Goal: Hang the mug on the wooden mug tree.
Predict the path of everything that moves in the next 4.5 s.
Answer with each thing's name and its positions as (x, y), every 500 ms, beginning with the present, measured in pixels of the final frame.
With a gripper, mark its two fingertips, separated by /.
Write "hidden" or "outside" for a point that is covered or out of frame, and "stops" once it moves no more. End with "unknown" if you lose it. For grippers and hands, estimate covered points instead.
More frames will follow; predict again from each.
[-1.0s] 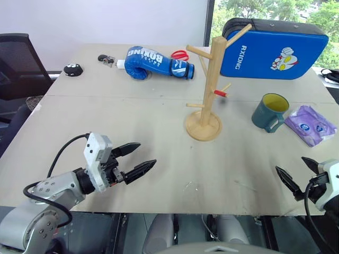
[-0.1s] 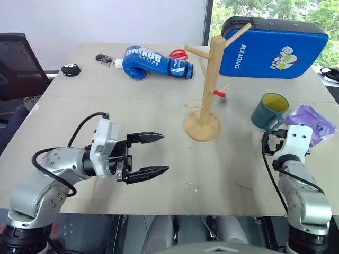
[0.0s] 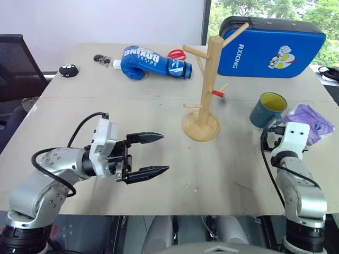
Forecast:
teal mug with yellow interior: (269, 111) (264, 113) (262, 114) (264, 122) (264, 134) (258, 134) (247, 119) (233, 118) (221, 112) (213, 107)
left gripper: (164, 137)/(169, 167) (160, 134)/(168, 164) (157, 131)/(166, 159) (154, 127)/(164, 154) (152, 127)/(163, 153) (151, 128)/(163, 154) (149, 127)/(159, 153) (140, 121)/(148, 147) (140, 123)/(149, 148) (141, 125)/(150, 150)
right gripper: (268, 126)/(292, 128) (270, 121)/(282, 123) (273, 119)/(278, 118) (277, 125)/(280, 121) (277, 133)/(279, 128) (270, 129)/(272, 124) (258, 110)/(261, 105) (242, 106)/(244, 100) (230, 100)/(232, 95) (222, 95)/(225, 89)

